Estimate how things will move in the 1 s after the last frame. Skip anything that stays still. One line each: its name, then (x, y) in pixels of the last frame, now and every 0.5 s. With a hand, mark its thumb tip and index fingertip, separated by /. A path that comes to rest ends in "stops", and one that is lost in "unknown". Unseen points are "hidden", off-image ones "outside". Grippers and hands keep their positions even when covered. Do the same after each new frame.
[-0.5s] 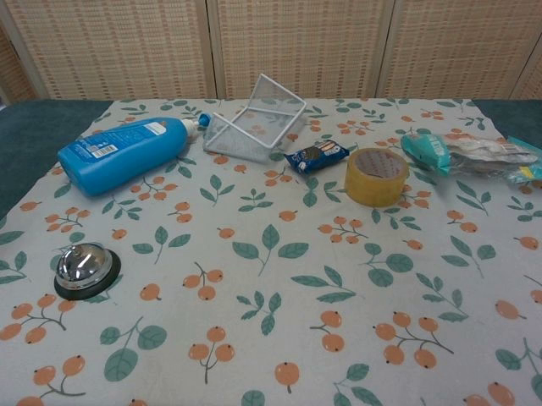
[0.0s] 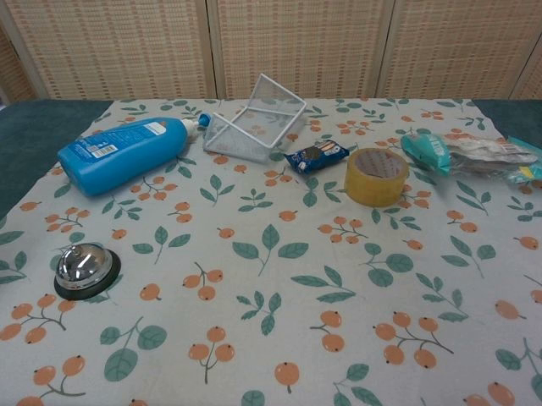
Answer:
robot hand: outside (45, 222)/(110, 185) (73, 265)/(130, 228)

